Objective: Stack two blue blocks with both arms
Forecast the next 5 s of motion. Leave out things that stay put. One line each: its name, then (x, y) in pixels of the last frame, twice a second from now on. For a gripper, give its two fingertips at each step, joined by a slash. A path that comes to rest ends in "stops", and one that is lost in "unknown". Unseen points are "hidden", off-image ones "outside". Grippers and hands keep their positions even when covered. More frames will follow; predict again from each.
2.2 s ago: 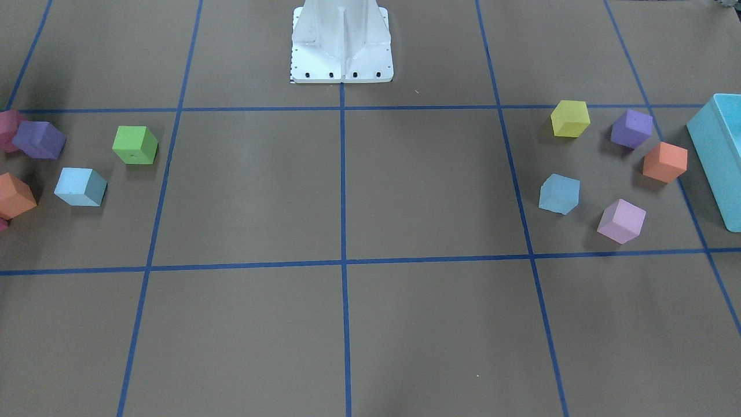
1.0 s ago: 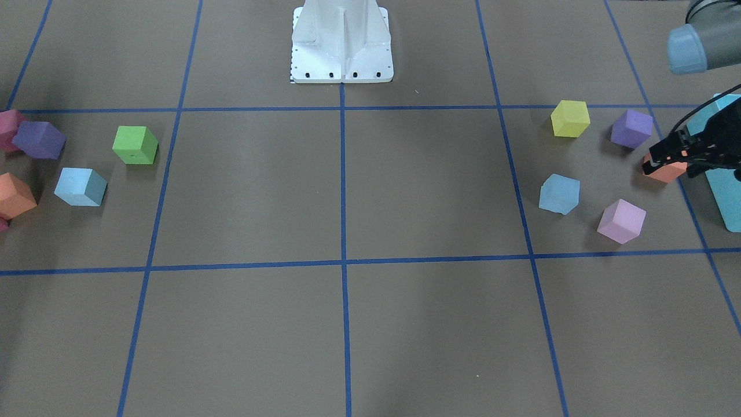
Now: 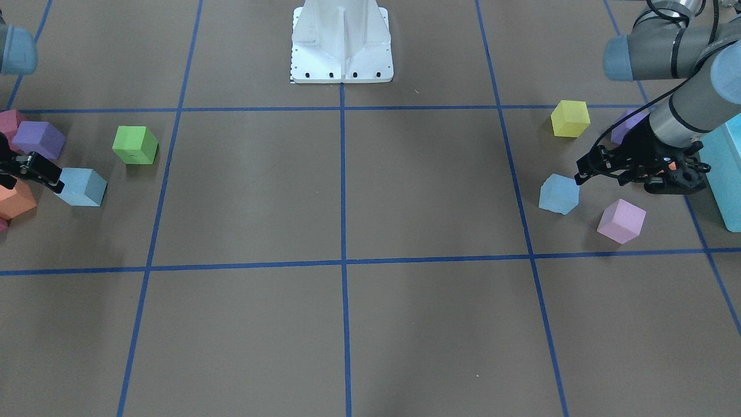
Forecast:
light blue block: (81, 186) (81, 186) (81, 186) (81, 186) (81, 186) (81, 186) (81, 186) (81, 186) (104, 190) (134, 195) (163, 200)
robot's left gripper: (618, 183)/(578, 181) (592, 187)/(552, 180) (591, 191)/(551, 180) (597, 192)/(557, 182) (598, 192)/(558, 182) (600, 191)/(559, 181) (600, 194)/(560, 184) (595, 196)/(555, 187) (594, 197)/(554, 187) (592, 197)/(552, 188) (584, 197)/(545, 188)
robot's right gripper: (61, 190)/(17, 186) (74, 194)/(31, 188) (84, 191)/(44, 186) (94, 183)/(51, 183) (98, 181)/(55, 182) (98, 183)/(55, 184) (98, 185)/(57, 186) (100, 186)/(62, 187) (104, 190)/(76, 191) (125, 196)/(96, 198) (180, 196)/(150, 198)

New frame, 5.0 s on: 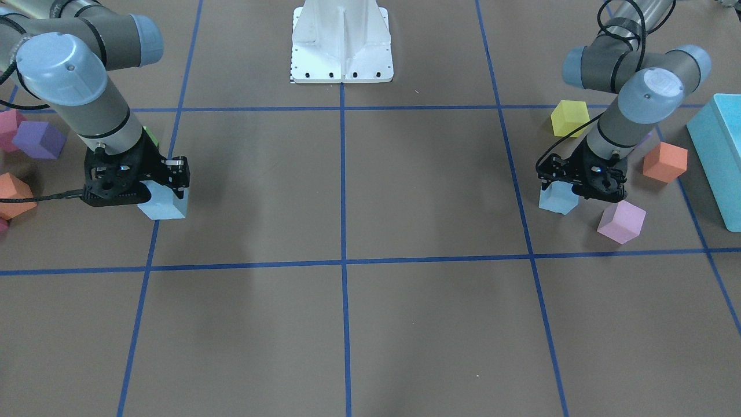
light blue block: (163, 200) (216, 200) (263, 204) (299, 218) (321, 223) (335, 225) (343, 226) stops
light blue block: (559, 193) (560, 195) (553, 197) (532, 199) (510, 201) (489, 201) (465, 205) (437, 213) (399, 216) (353, 213) (345, 213)
robot's left gripper: (584, 197)/(545, 188) (579, 203)/(546, 195) (569, 204)/(543, 198) (550, 205)/(525, 200) (518, 205)/(492, 203) (498, 205)/(471, 204) (485, 203)/(458, 203) (461, 213)/(433, 212) (412, 222)/(383, 221) (379, 220)/(352, 219) (363, 217)/(335, 216)
robot's right gripper: (180, 196)/(150, 198) (234, 190)/(205, 193) (274, 195)/(245, 199) (312, 208)/(284, 211) (345, 222)/(319, 226) (354, 222)/(328, 225) (360, 222)/(324, 225) (356, 230)/(311, 235) (314, 251)/(268, 259) (281, 261)/(233, 271) (276, 262)/(228, 272)

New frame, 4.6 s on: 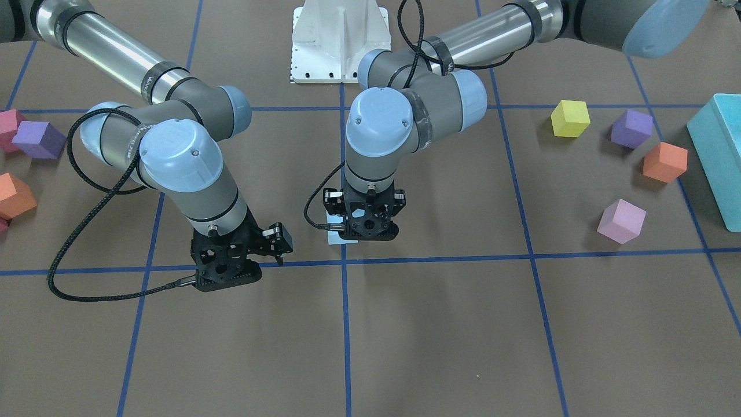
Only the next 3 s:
robot's left gripper: (375, 219)/(347, 218) (362, 217)/(334, 216) (362, 218)/(329, 216) (374, 221)/(328, 218) (454, 235)/(405, 226) (627, 228)/(571, 212) outside/(715, 185)
robot's right gripper: (279, 262)/(231, 272) (275, 262)/(227, 272) (274, 263)/(226, 273) (242, 271)/(192, 281) (129, 255)/(76, 264) outside outside

